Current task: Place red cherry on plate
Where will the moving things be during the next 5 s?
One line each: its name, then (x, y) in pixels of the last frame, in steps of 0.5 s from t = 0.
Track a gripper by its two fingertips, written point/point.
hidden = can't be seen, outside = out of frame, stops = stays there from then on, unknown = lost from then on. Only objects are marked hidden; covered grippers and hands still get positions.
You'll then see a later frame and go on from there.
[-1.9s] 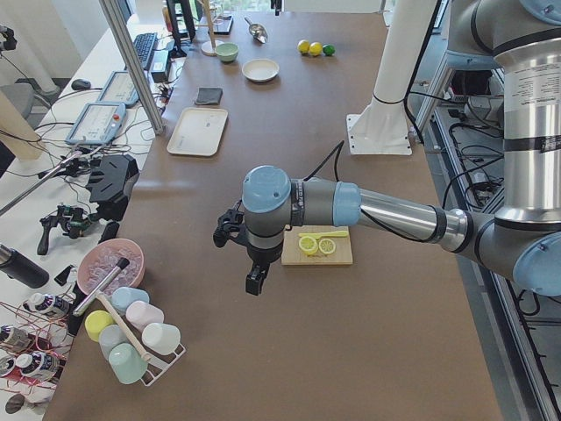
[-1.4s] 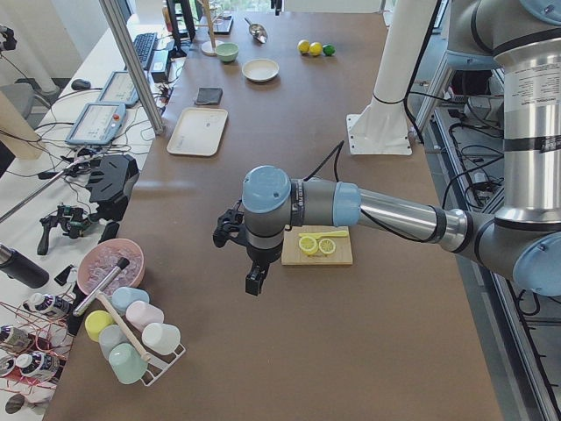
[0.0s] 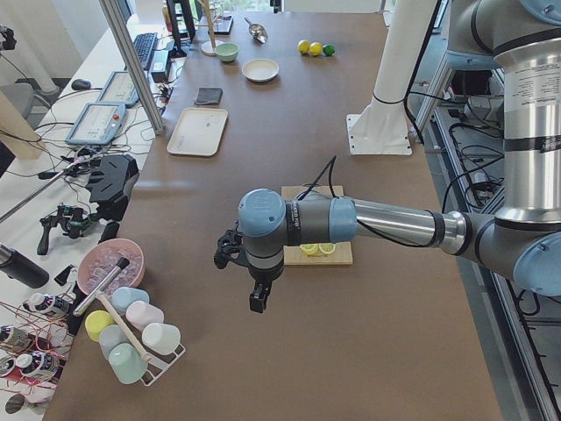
robot's left gripper: (262, 306)/(273, 274) (260, 303)/(273, 271) (258, 298)/(271, 267) (259, 300)/(272, 269) (258, 298)/(271, 268) (258, 296)/(271, 265) (258, 291)/(271, 261) (258, 289)/(271, 259) (258, 288)/(271, 258) (258, 288)/(271, 258) (258, 283)/(270, 252)
robot's right gripper: (277, 12)/(273, 6) (277, 12)/(274, 6) (277, 13)/(274, 6) (276, 13)/(273, 7) (274, 20)/(272, 14) (268, 34)/(268, 29) (265, 50)/(265, 44) (263, 57)/(263, 51) (264, 61)/(264, 55) (264, 61)/(264, 60) (261, 61)/(261, 61)

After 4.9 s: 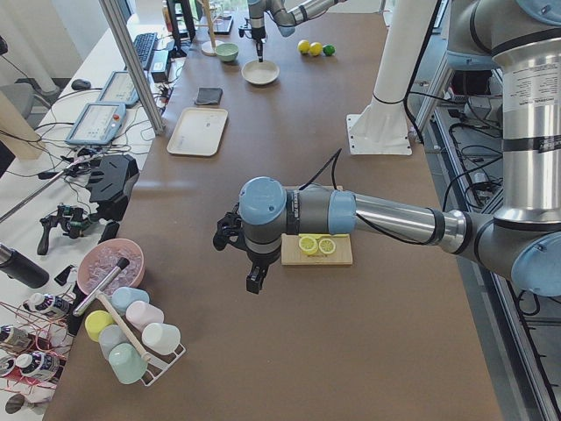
cream round plate: (260, 72) (261, 84) (266, 96) (276, 109) (287, 121) (291, 127) stops
dark red cherry pair: hidden hidden hidden hidden (309, 205) (309, 205) (309, 205) (309, 205) (309, 200) (309, 193) hidden
robot's left gripper: (258, 286)/(271, 256) (261, 266)/(268, 236) (276, 239)/(278, 212) (287, 215)/(286, 192) (296, 207)/(296, 186) (303, 211)/(303, 192) (303, 213)/(303, 196) (302, 212)/(302, 197) (303, 209)/(303, 202) (304, 199)/(304, 195) (296, 158)/(296, 155)
robot's right gripper: (262, 61)/(262, 60) (259, 65)/(259, 65) (273, 86)/(273, 85) (288, 102)/(288, 101) (294, 111)/(294, 110) (297, 114)/(297, 114) (297, 115)/(298, 114) (295, 115)/(298, 109) (292, 112)/(296, 106) (287, 101)/(291, 95) (276, 76)/(281, 72)

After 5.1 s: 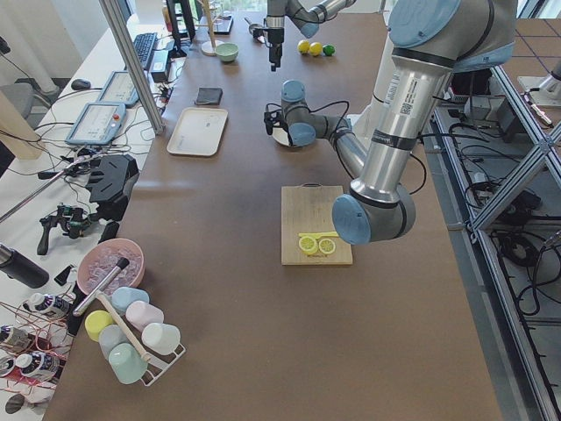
robot's left gripper: (292, 146)/(292, 144) (290, 128)/(290, 126) (291, 125)/(290, 121) (290, 131)/(287, 114) (278, 152)/(279, 134) (254, 197)/(263, 177) (232, 272)/(248, 248) (242, 303)/(256, 275) (253, 310)/(266, 281) (258, 306)/(270, 277) (260, 306)/(272, 276)
robot's right gripper: (275, 71)/(279, 67) (275, 64)/(279, 60) (277, 62)/(281, 58) (277, 61)/(281, 57) (275, 52)/(277, 47) (273, 38)/(273, 32) (273, 23)/(272, 16) (277, 17)/(274, 11) stops

